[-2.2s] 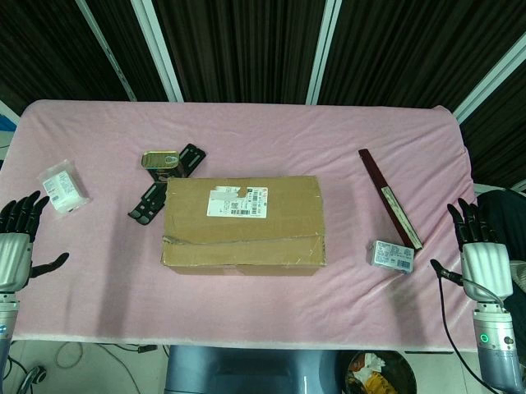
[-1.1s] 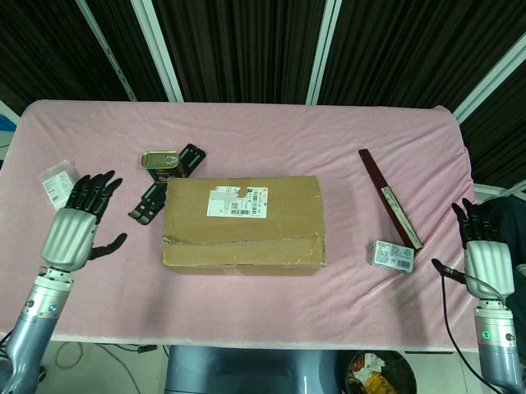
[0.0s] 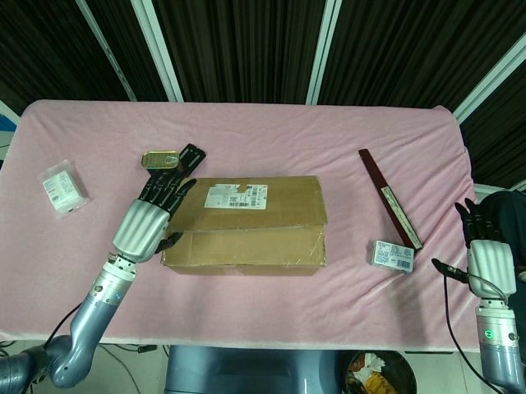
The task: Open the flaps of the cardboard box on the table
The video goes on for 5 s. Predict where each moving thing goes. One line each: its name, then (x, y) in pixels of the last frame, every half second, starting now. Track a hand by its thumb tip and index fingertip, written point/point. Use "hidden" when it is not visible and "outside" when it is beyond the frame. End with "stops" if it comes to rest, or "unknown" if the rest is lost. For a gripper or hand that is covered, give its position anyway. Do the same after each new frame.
brown cardboard box: (243, 225) (243, 220) (243, 212) (243, 225) stops
left robot hand: (182, 233)/(196, 180) (170, 167)/(182, 120) (143, 141)/(146, 89) (104, 182)/(89, 126) (60, 228)/(35, 176) (59, 228)/(34, 177) (59, 227)/(34, 176) (59, 227)/(34, 176) (60, 227)/(35, 176) stops
right robot hand: (432, 259)/(456, 204) (429, 261)/(451, 205) (427, 259)/(449, 203) (408, 241)/(425, 187) (346, 204)/(346, 160) (285, 199)/(279, 169) (275, 200)/(270, 173) (271, 205)/(266, 171) (255, 218)/(253, 161) (242, 229)/(244, 159) (233, 249)/(231, 172)

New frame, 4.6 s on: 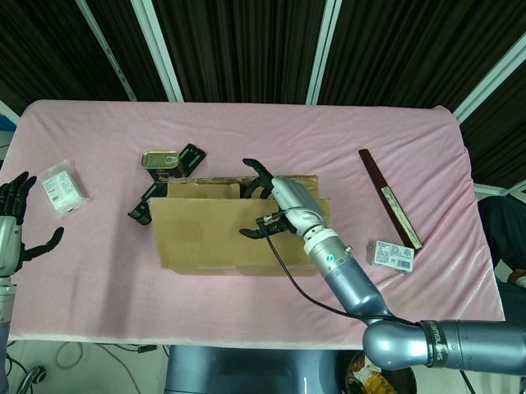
brown cardboard box: (242, 225) (239, 227) (240, 228) (240, 234) (241, 244) (241, 244) (241, 244) (241, 244) (240, 244) (237, 244) (235, 244)
left robot hand: (62, 228)/(36, 176) (63, 228)/(39, 177) (64, 229)/(40, 178) (65, 230)/(40, 179) (65, 230)/(42, 179) (79, 230)/(64, 178) (128, 227)/(138, 177) (203, 225)/(232, 197) (237, 234)/(265, 220) (228, 232)/(256, 215) (200, 221)/(229, 199)
right robot hand: (240, 231)/(243, 160) (232, 254)/(228, 175) (233, 280)/(216, 201) (234, 305)/(205, 226) (262, 298)/(233, 222) (348, 257)/(347, 189) (431, 243)/(464, 184) (445, 242)/(484, 186) (445, 242)/(483, 186) (443, 244)/(479, 188) (439, 246)/(476, 189)

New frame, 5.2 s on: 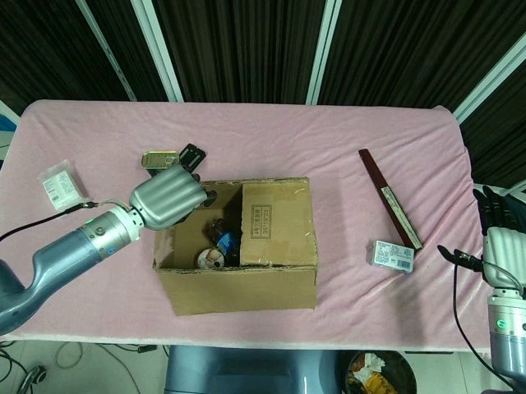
brown cardboard box: (235, 244) (227, 241) (222, 242) (227, 243) (227, 243) (227, 243) (227, 243) (228, 243) (230, 242) stops
left robot hand: (187, 217)/(215, 194) (142, 218)/(164, 204) (90, 235)/(112, 206) (69, 235)/(65, 182) (44, 239)/(23, 190) stops
right robot hand: (438, 246)/(474, 190) (436, 248)/(468, 192) (432, 249)/(458, 192) (403, 240)/(411, 186) (332, 220)/(313, 183) (246, 234)/(225, 217) (229, 245)/(212, 228) (229, 249)/(212, 230) (241, 246)/(223, 224) (254, 238)/(240, 215) (267, 231)/(253, 208)

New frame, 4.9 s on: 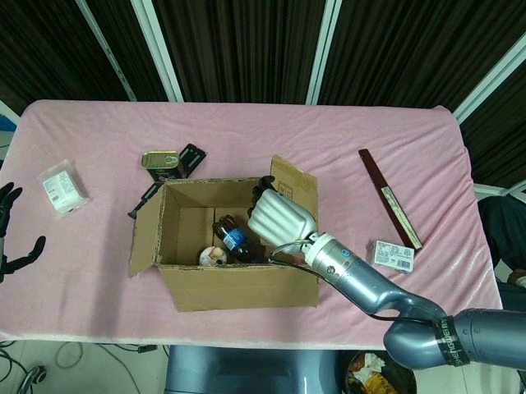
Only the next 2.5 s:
brown cardboard box: (231, 239) (230, 237) (230, 236) (234, 236) (246, 235) (242, 236)
left robot hand: (44, 236)/(21, 188) (45, 239)/(25, 190) (47, 240)/(27, 191) (47, 240)/(29, 192) (48, 240)/(29, 192) (48, 249)/(26, 195)
right robot hand: (264, 233)/(250, 210) (281, 223)/(266, 197) (300, 216)/(284, 191) (326, 215)/(309, 189) (380, 212)/(363, 182) (410, 241)/(398, 188)

